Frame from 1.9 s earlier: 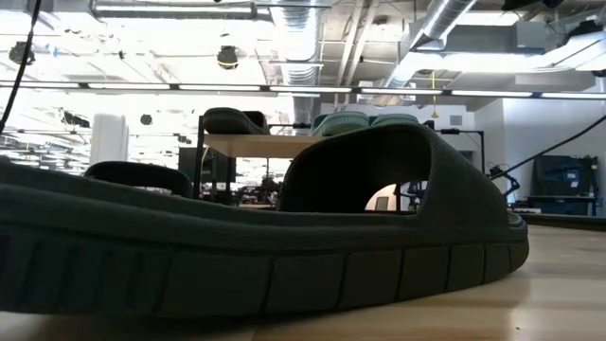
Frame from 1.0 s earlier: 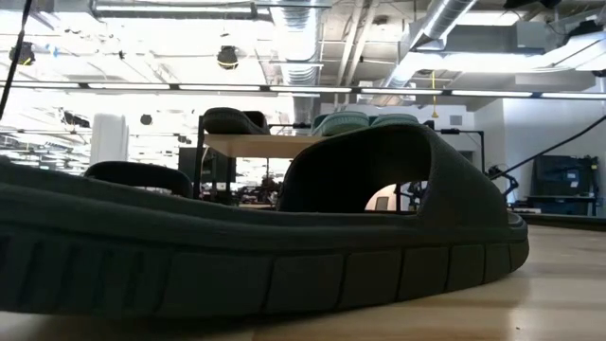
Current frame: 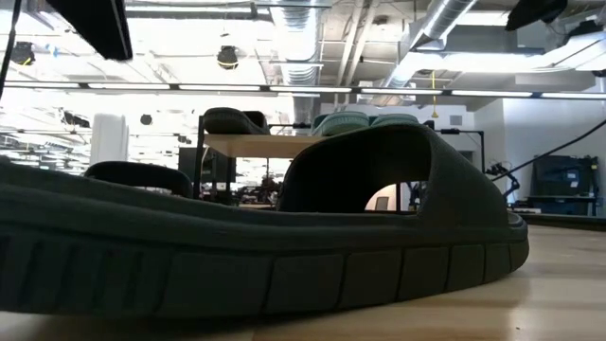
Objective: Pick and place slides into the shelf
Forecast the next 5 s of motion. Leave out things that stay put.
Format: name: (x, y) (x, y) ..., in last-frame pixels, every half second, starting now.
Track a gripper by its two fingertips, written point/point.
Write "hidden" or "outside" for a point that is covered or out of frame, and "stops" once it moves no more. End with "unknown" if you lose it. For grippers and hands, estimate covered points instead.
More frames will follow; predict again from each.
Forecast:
black slide sandal: (132, 199) (132, 199) (132, 199) (132, 199) (132, 199) (132, 199) (132, 199) (132, 199) (132, 199) (132, 199) (129, 178)
robot's left gripper: (126, 58)/(119, 60) (117, 95)/(114, 103) (94, 97)/(90, 106) (126, 138)/(128, 153) (157, 114)/(158, 125) (153, 81)/(154, 86) (154, 77)/(153, 79) (143, 115)/(143, 122) (133, 146)/(131, 156) (144, 165)/(142, 176) (147, 179)/(146, 188)
robot's right gripper: (511, 20)/(505, 30) (507, 12)/(499, 25) outside/(497, 2) outside outside outside/(497, 2) stops

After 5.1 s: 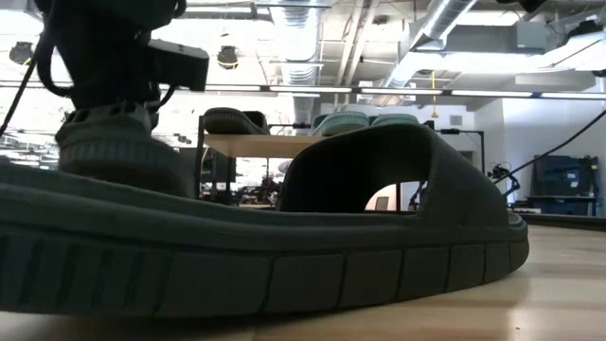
black slide sandal: (129, 172) (187, 83) (254, 44) (283, 58) (298, 85) (302, 102) (295, 108) (289, 113) (286, 115) stops
robot's left gripper: (149, 174)/(149, 177) (198, 91)/(198, 91) (247, 39)/(247, 39) (283, 58)/(283, 58) (305, 90)/(305, 90) (301, 98)/(301, 98) (291, 116)/(291, 116) (285, 117)/(285, 117) (281, 122)/(281, 122) stops

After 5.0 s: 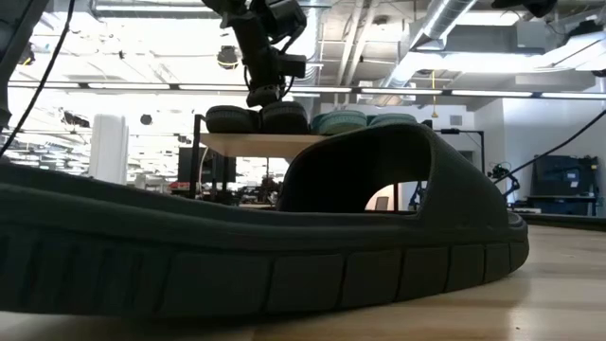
robot's left gripper: (281, 126)/(281, 126) (284, 130)/(284, 130) (282, 124)/(281, 127) (286, 114)/(285, 117) (281, 110)/(280, 112) (285, 106)/(284, 108) (295, 75)/(296, 77) (302, 87)/(302, 87) (312, 106)/(312, 106) (310, 117)/(310, 117) (304, 126)/(304, 126)

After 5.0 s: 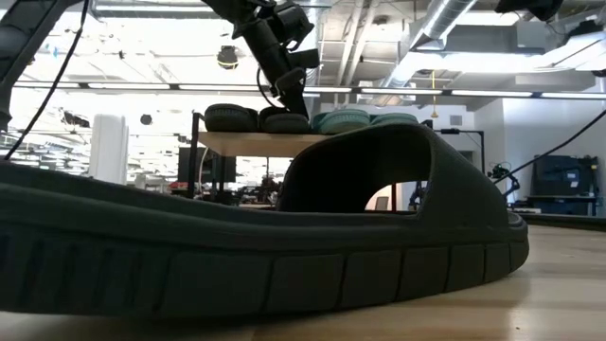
robot's left gripper: (304, 126)/(304, 126) (308, 133)/(308, 133) (308, 113)/(308, 113) (319, 69)/(319, 69) outside outside outside outside outside outside (213, 32)/(213, 32)
robot's right gripper: outside/(495, 12) outside/(495, 13) (505, 5)/(500, 20) (505, 5)/(500, 20) outside/(497, 14) outside outside outside outside outside outside

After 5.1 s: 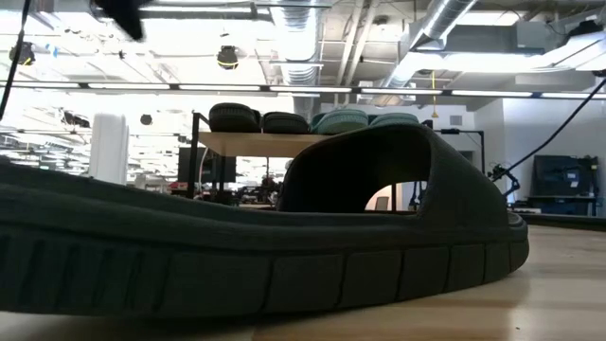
black slide sandal: hidden hidden hidden hidden hidden hidden hidden hidden (80, 142) (190, 179) (218, 200)
robot's left gripper: (155, 33)/(155, 33) outside outside outside outside outside outside outside (105, 133)/(105, 133) (199, 166)/(199, 166) (205, 143)/(204, 149)

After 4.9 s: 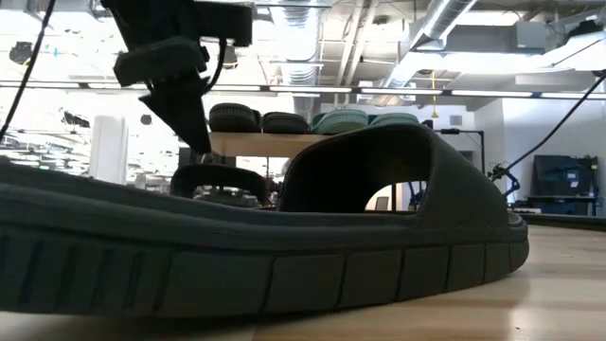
black slide sandal: (218, 200) (218, 202) (218, 202) (218, 202) (218, 202) (218, 202) (218, 202) (218, 202) (228, 187) (284, 188) (312, 164)
robot's left gripper: (208, 151)/(207, 156) (179, 43)/(182, 44) outside outside stops
robot's right gripper: outside outside outside/(340, 7) (238, 50)/(251, 64) (219, 134)/(233, 135) (216, 163)/(231, 157) (219, 170)/(232, 162) (219, 195)/(232, 185) (237, 182)/(238, 182) (288, 168)/(288, 168) (319, 162)/(319, 162)

